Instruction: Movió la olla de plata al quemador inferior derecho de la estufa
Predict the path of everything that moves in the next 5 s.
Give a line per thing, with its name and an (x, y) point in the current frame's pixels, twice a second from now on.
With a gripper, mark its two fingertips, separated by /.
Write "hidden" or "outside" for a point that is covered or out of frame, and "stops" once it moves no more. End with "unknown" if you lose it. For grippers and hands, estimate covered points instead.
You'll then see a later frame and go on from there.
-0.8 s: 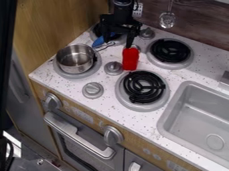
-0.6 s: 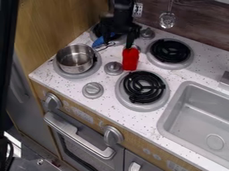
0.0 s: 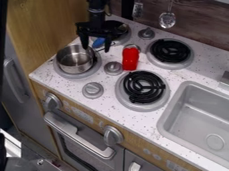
silver pot: (76, 59) (77, 56) (83, 59) (85, 63) (85, 65) (85, 65) (85, 65) (84, 66) (83, 66) (84, 66) (86, 65)
black gripper: (85, 49)/(107, 52) (73, 53)/(94, 55) (72, 51)/(94, 53) (73, 51)/(95, 52) (82, 55)/(105, 57) (97, 57)/(119, 56) (101, 55)/(121, 54) (96, 53)/(117, 51) (92, 54)/(112, 52) (89, 59)/(108, 58) (92, 62)/(104, 60)

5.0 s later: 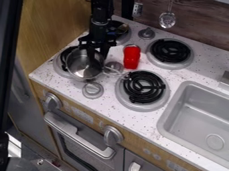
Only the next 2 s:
silver pot: (86, 65) (80, 61) (91, 66) (117, 83) (134, 84)
black gripper: (92, 62)/(104, 60) (98, 61)/(102, 60) (110, 67)/(114, 67) (135, 90)/(139, 90) (151, 93)/(156, 94)

